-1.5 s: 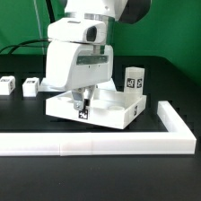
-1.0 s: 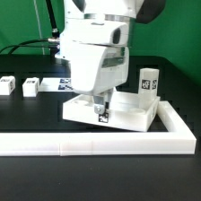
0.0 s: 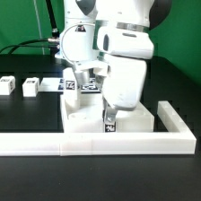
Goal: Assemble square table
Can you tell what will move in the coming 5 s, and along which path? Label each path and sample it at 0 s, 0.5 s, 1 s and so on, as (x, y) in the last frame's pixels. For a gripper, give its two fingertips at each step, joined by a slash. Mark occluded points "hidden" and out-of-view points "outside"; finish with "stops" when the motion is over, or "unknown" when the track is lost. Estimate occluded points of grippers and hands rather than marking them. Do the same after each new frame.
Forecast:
white square tabletop: (106, 116) (111, 116) (116, 116) (119, 117) (119, 117) stops
white tagged table leg: hidden hidden hidden (145, 88) (143, 89) (142, 89) stops
white tagged table leg: (72, 86) (80, 86) (88, 86) (93, 86) (91, 88) (89, 89) stops
gripper: (107, 122)/(107, 121) (110, 122)/(110, 121) (116, 126)/(116, 124) (117, 126)/(117, 124) (121, 131)/(120, 130) (121, 130)/(120, 119) (104, 105)/(106, 95) (67, 76)/(76, 69) (64, 80)/(80, 75) (41, 94)/(71, 93) (35, 92)/(69, 93)

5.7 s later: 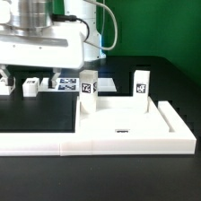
gripper: (13, 86)/(47, 88) (8, 86)/(41, 87) outside/(31, 83) (1, 85)/(31, 86) (6, 86)/(34, 87) (9, 85)/(37, 86) (14, 84)/(41, 83) (15, 83)/(42, 82) (15, 84)/(42, 85) stops

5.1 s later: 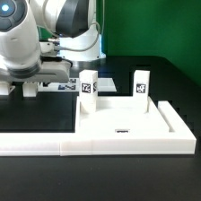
white tagged table leg: (31, 87) (31, 87) (32, 85) (34, 80) (35, 77) (35, 77) (32, 76) (33, 72) (42, 68) (54, 69) (82, 74)
gripper: (16, 84)/(42, 85) (22, 85)/(39, 85) (25, 85)/(36, 85) (27, 79)/(39, 79) (29, 76)/(41, 75) (30, 80)/(43, 80) (24, 76)/(37, 76) (23, 79)/(36, 79) (35, 68)/(50, 67) (38, 70)/(53, 69) (65, 72)/(81, 72)

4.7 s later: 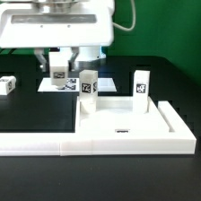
white tagged table leg: (59, 70) (98, 76) (106, 79) (119, 80) (146, 83) (149, 83) (155, 87) (156, 94) (156, 99) (156, 100) (157, 102)
gripper: (45, 72)/(60, 71) (87, 78)/(103, 77) (95, 80)/(111, 80) (114, 83)/(130, 82) (136, 85)/(152, 84) (139, 84)/(156, 83) (144, 90)/(160, 89) (145, 98)/(161, 97) (146, 102)/(162, 101) (147, 104)/(163, 103) (146, 104)/(163, 103)

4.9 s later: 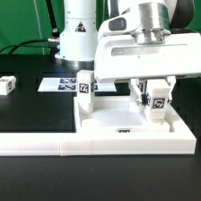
white square tabletop: (118, 118) (119, 118) (119, 118) (119, 118) (119, 118) (119, 118) (119, 118) (122, 118) (123, 117) (125, 116) (126, 117)
white tagged table leg: (138, 89) (138, 89) (138, 89) (138, 89) (138, 89) (138, 89) (138, 89) (139, 88) (143, 88) (147, 87) (147, 88)
white tagged table leg: (85, 90) (85, 90) (85, 90) (85, 90) (85, 90) (85, 90) (86, 90) (87, 90) (91, 89) (95, 87) (95, 88)
gripper: (147, 104)/(163, 103) (137, 105)/(172, 103) (135, 97)/(171, 95) (136, 89)/(173, 86) (132, 94)/(169, 89) (139, 95)/(175, 91) (141, 95)/(177, 91) (150, 94)/(167, 92) (151, 93)/(168, 92) (151, 91)/(167, 93) (157, 91)/(168, 94)

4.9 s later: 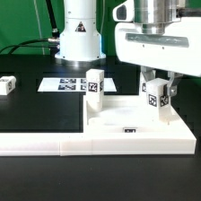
white tagged table leg: (158, 100) (161, 101) (164, 101) (165, 101) (166, 101) (166, 101) (165, 101) (163, 101) stops
gripper: (156, 91)/(168, 94) (162, 92)/(170, 96) (160, 91)/(173, 98) (151, 92)/(181, 98) (148, 93)/(184, 95) (147, 94)/(183, 93) (156, 94)/(172, 94) (156, 94)/(173, 94) (158, 94)/(173, 96) (164, 94)/(174, 98) (159, 92)/(176, 99)

